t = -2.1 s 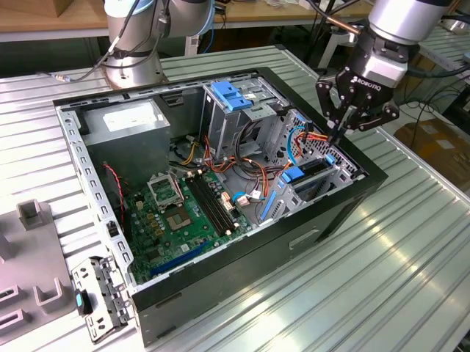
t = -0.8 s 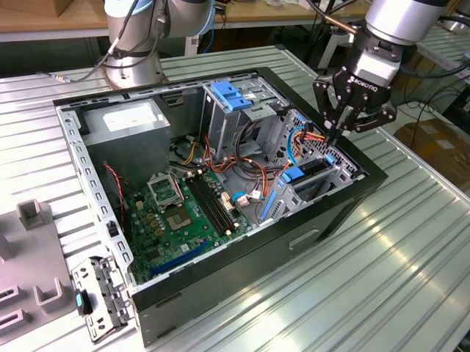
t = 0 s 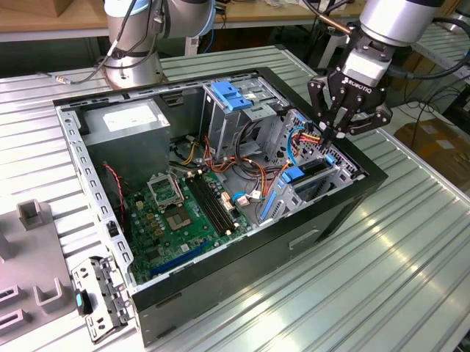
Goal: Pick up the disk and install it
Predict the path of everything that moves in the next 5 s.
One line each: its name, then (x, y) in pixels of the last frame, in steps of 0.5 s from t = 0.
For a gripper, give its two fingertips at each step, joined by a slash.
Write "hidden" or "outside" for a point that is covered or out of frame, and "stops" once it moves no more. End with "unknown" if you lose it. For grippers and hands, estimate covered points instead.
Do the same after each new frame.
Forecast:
gripper: (325, 141)/(328, 142) (324, 141)/(327, 143) (323, 142)/(326, 144) (322, 143)/(325, 146) (322, 144)/(324, 146) (322, 144)/(324, 146) (322, 144)/(324, 146) (322, 144)/(324, 146) (321, 145)/(323, 147) (320, 148)/(323, 151) (321, 150)/(323, 153)

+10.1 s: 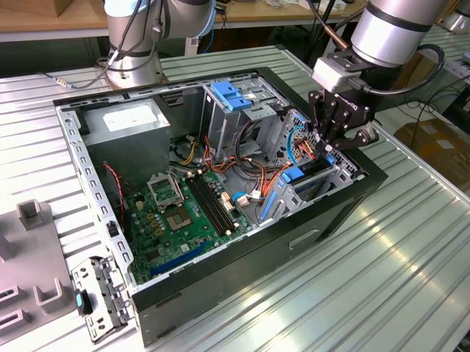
gripper: (320, 154)/(321, 154) (320, 154)/(321, 154) (317, 155)/(318, 155) (319, 152)/(319, 152) (324, 144)/(324, 144) (322, 143)/(322, 144) (325, 137)/(326, 137) (324, 133)/(325, 134) (317, 124)/(317, 125) (309, 117)/(310, 118) (309, 118)/(309, 119)

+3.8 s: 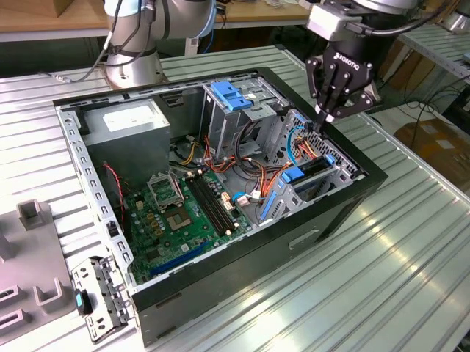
gripper: (320, 128)/(320, 128) (311, 120)/(312, 120) (309, 118)/(310, 118) (306, 119)/(312, 123) (308, 123)/(314, 127) (309, 128)/(315, 131) (309, 131)/(315, 135) (311, 136)/(314, 137) (311, 138)/(313, 139) (308, 139)/(310, 140) (307, 141)/(309, 143)

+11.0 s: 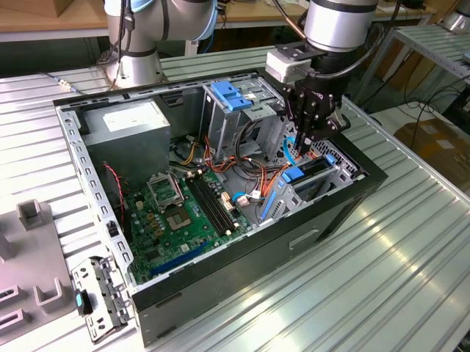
gripper: (301, 146)/(303, 148) (303, 149)/(305, 151) (305, 150)/(307, 152) (308, 154)/(310, 157) (309, 156)/(312, 158) (309, 156)/(312, 158) (310, 156)/(312, 159) (310, 157)/(312, 159) (309, 158)/(311, 161) stops

